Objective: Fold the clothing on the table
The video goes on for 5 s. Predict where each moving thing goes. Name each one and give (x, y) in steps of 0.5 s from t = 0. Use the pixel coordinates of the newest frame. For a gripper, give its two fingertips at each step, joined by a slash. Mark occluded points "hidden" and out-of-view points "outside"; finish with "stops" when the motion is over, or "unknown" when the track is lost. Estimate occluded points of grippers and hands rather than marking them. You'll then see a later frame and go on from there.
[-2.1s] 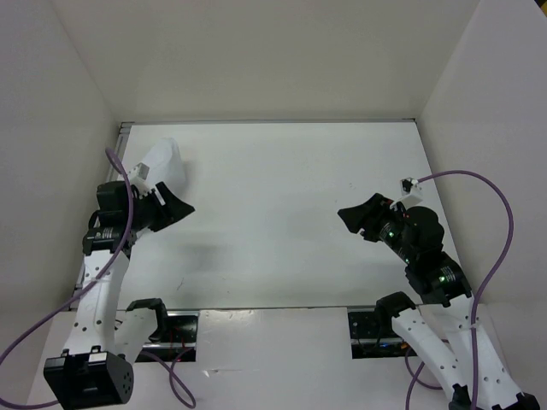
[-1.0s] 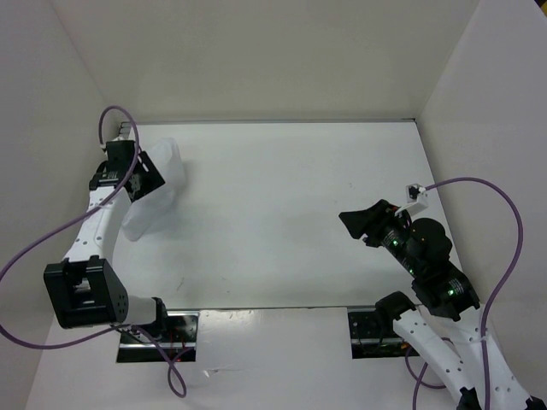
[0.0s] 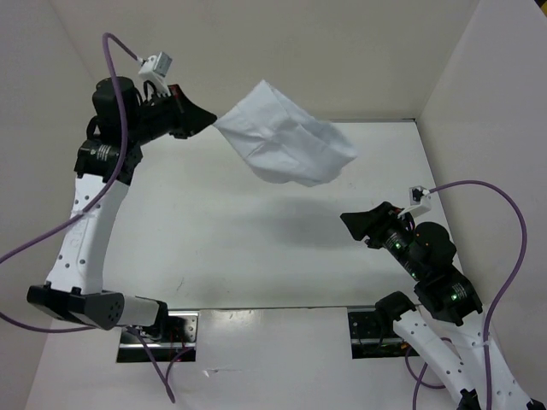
white cloth: (285, 139) (256, 222) (250, 241) (250, 241) (250, 241) (250, 241) (250, 241) (250, 241) (256, 240) (266, 238) (273, 237)
robot's left gripper: (216, 116)/(216, 116) (213, 211)/(226, 206) (216, 207)/(231, 203) (197, 222)/(214, 220) (192, 222)/(208, 220) (205, 225)/(205, 225) (207, 221)/(207, 221) (205, 221)/(205, 221) (203, 224)/(203, 224) (208, 225)/(208, 225) (219, 192)/(219, 192)
robot's right gripper: (342, 213)/(355, 217) (343, 213)/(355, 217) (319, 205)/(332, 208) (277, 223)/(289, 222) (270, 223)/(283, 222) (265, 222)/(278, 220) (259, 238)/(272, 234) (274, 231)/(282, 229) (293, 222)/(293, 222) (312, 213)/(312, 213) (330, 200)/(330, 200)

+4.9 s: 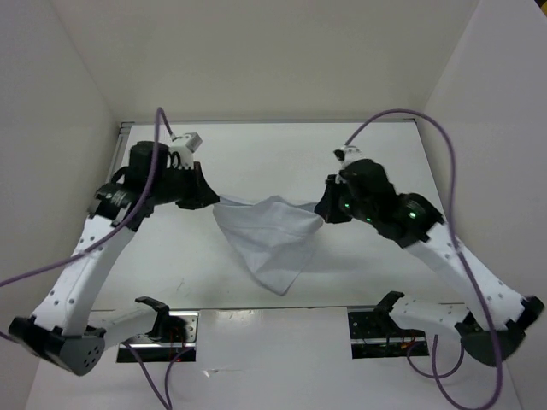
white cloth: (270, 237) (286, 239) (281, 160) (283, 173) (284, 191) (285, 209) (285, 211) (285, 211) (283, 213) (281, 215) (278, 206)
robot's left gripper: (219, 198)/(219, 198) (225, 193)/(225, 193) (222, 117)/(222, 117) (222, 221)/(232, 218) (236, 205)/(237, 204) (232, 242)/(245, 241) (233, 251)/(246, 251) (243, 249)/(243, 249) (233, 247)/(233, 247) stops
robot's right gripper: (318, 208)/(318, 208) (328, 203)/(328, 203) (342, 131)/(342, 131) (329, 205)/(335, 205) (330, 209)/(332, 210) (327, 222)/(333, 223) (328, 226)/(333, 227) (330, 228)/(336, 230) (328, 239)/(335, 242) (316, 263)/(323, 265) (318, 248)/(318, 248)

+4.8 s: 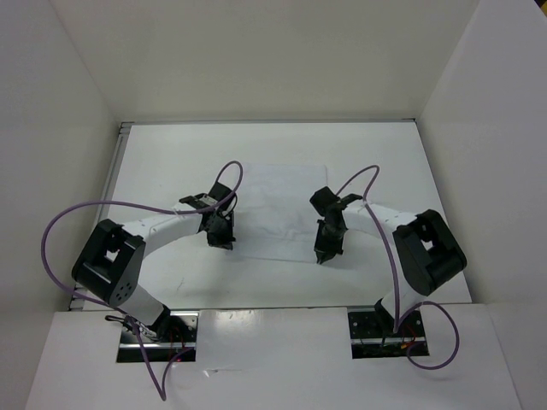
white cloth: (279, 214) (275, 196) (283, 221) (281, 228) (281, 228) stops
robot's left gripper: (231, 247)/(231, 247) (230, 222)/(230, 222) (231, 234)/(231, 234) (232, 233)/(232, 233) (235, 220)/(235, 220) (222, 189)/(233, 181) (246, 210)/(246, 210) (267, 226)/(267, 226) (278, 245)/(278, 245) (279, 246)/(279, 246) (286, 245)/(286, 245)
robot's right gripper: (320, 261)/(320, 261) (326, 205)/(326, 205) (334, 234)/(334, 234) (332, 241)/(332, 241) (327, 224)/(327, 224) (329, 180)/(336, 183) (326, 209)/(335, 212) (322, 234)/(331, 237) (318, 239)/(318, 239) (318, 238)/(318, 238) (320, 221)/(320, 221)

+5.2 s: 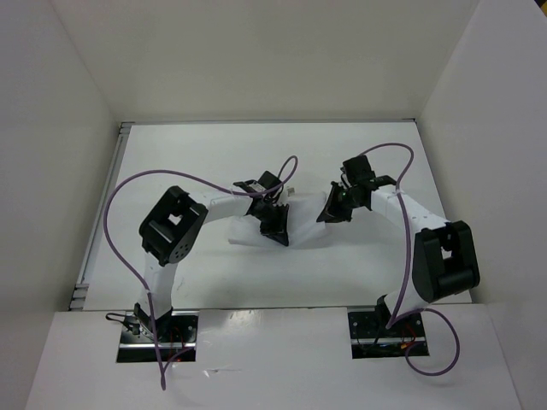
white cloth: (280, 223) (281, 222) (281, 220) (270, 222) (267, 224) (263, 225) (258, 226) stops
robot's left gripper: (287, 244)/(287, 244) (266, 209)/(269, 209) (237, 230)/(237, 230) (247, 233)/(247, 233) (248, 234)/(248, 234) (247, 236)/(247, 236) (245, 237)/(245, 237) (224, 207)/(224, 207) (219, 236)/(219, 236) (230, 239)/(230, 239) (231, 240)/(231, 240)
robot's right gripper: (319, 220)/(319, 220) (319, 217)/(319, 217) (318, 210)/(318, 210) (290, 212)/(290, 212) (261, 221)/(261, 221) (250, 219)/(250, 219) (243, 225)/(243, 225) (242, 227)/(242, 227) (242, 227)/(242, 227) (241, 230)/(241, 230) (238, 231)/(238, 231)

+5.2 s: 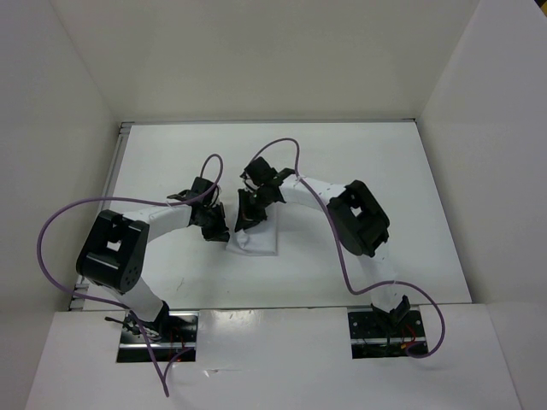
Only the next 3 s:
robot's left gripper: (231, 240)/(231, 240) (219, 230)/(219, 230) (244, 214)/(244, 214) (249, 230)/(249, 230) (229, 238)/(229, 238) (223, 250)/(223, 250) (211, 220)/(232, 216)
robot's right gripper: (236, 231)/(236, 231) (223, 217)/(227, 218) (264, 208)/(264, 208) (266, 217)/(266, 217) (266, 222)/(266, 222) (266, 222)/(266, 222) (280, 201)/(301, 206)

